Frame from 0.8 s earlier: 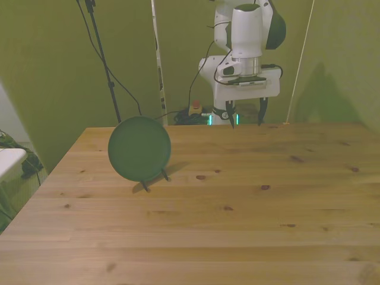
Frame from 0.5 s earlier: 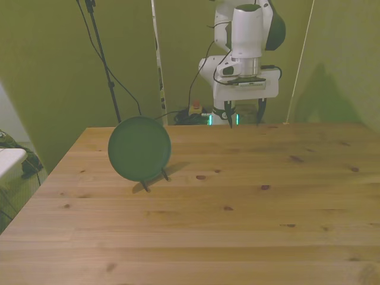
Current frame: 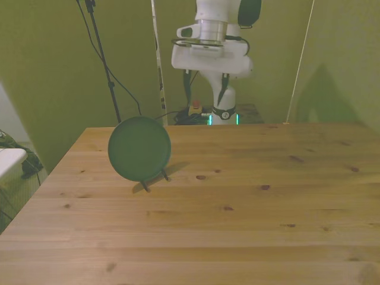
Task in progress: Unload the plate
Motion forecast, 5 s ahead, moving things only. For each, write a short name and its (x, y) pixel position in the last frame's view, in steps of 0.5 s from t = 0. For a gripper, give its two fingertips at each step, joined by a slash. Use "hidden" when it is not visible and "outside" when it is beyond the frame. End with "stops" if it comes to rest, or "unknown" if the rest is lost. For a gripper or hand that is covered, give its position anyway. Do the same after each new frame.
green plate: (140, 149) (140, 149) (140, 149) (140, 149) (140, 149) (140, 149) (140, 149) (140, 149) (140, 148) (138, 142) (158, 148)
gripper: (193, 102)/(219, 105) (141, 86)/(164, 96) (118, 92)/(137, 105) (115, 100)/(134, 113) (121, 116)/(141, 130) (124, 118)/(144, 131) (123, 119)/(140, 132) (121, 121)/(131, 128) (122, 123)/(126, 126) (122, 119)/(122, 119) (129, 104)/(129, 104)

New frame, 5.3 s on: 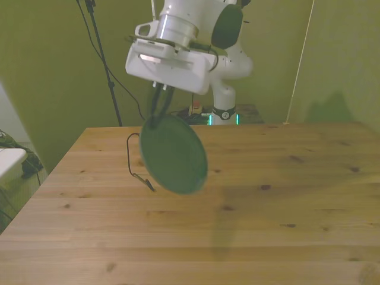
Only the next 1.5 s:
green plate: (173, 154) (211, 219) (218, 228) (215, 226)
gripper: (155, 129)/(155, 129) (185, 193)/(185, 193) (184, 208)/(184, 208) (180, 208)/(180, 208)

